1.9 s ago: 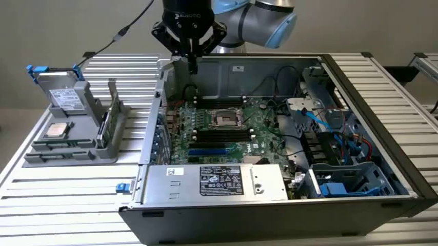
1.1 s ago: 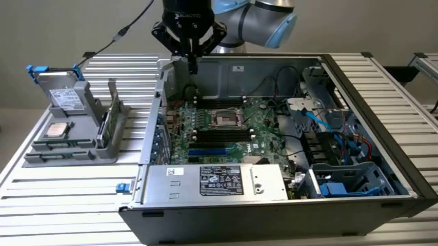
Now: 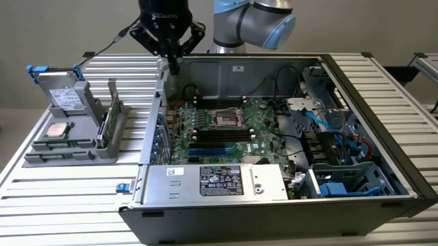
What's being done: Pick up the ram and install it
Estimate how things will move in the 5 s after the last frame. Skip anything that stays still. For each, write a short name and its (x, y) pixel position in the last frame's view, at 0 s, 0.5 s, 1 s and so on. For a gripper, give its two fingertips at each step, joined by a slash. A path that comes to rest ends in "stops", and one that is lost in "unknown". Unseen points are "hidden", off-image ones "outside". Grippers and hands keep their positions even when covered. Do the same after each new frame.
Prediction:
gripper: (176, 70)/(175, 70) (164, 72)/(164, 72) (152, 74)/(152, 74) (140, 76)/(140, 76) (128, 79)/(128, 79) (117, 81)/(117, 81) (106, 84)/(106, 84) (96, 88)/(96, 87) (86, 89)/(85, 89) (75, 90)/(75, 90) (64, 91)/(64, 91)

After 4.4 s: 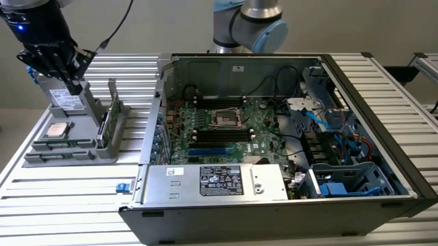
gripper: (77, 90)/(77, 90) (66, 91)/(66, 91) (55, 92)/(55, 92) (44, 92)/(44, 92) (41, 92)/(41, 92) stops

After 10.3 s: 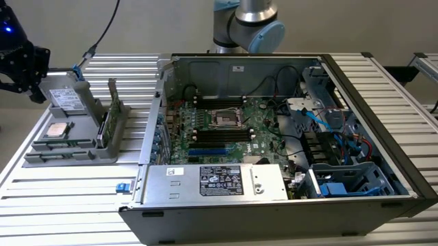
gripper: (38, 99)/(38, 99) (38, 99)/(38, 99) (39, 100)/(39, 100) (39, 101)/(39, 101) (39, 101)/(39, 101) (39, 101)/(39, 101) (41, 98)/(37, 104) (41, 98)/(36, 106) (38, 101)/(32, 109) (35, 105)/(28, 114) (35, 109)/(29, 118)

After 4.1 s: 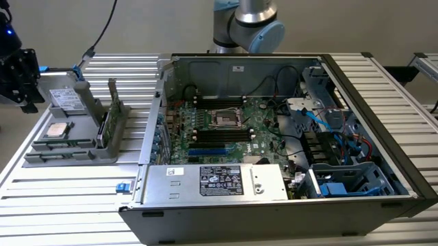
gripper: (37, 101)/(31, 110) (34, 106)/(28, 115) (35, 110)/(29, 119) (37, 113)/(32, 122) (39, 117)/(34, 126) (40, 121)/(35, 131) (41, 126)/(37, 135) (43, 130)/(39, 139) (45, 133)/(41, 142) (47, 136)/(43, 145) (49, 138)/(46, 148)

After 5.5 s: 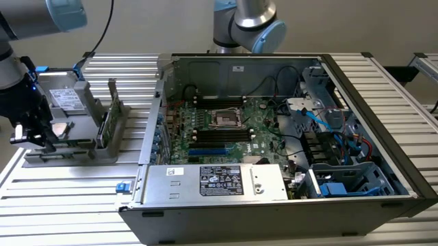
gripper: (51, 141)/(49, 150) (54, 144)/(52, 153) (56, 147)/(54, 156) (58, 149)/(56, 158) (59, 150)/(58, 159) stops

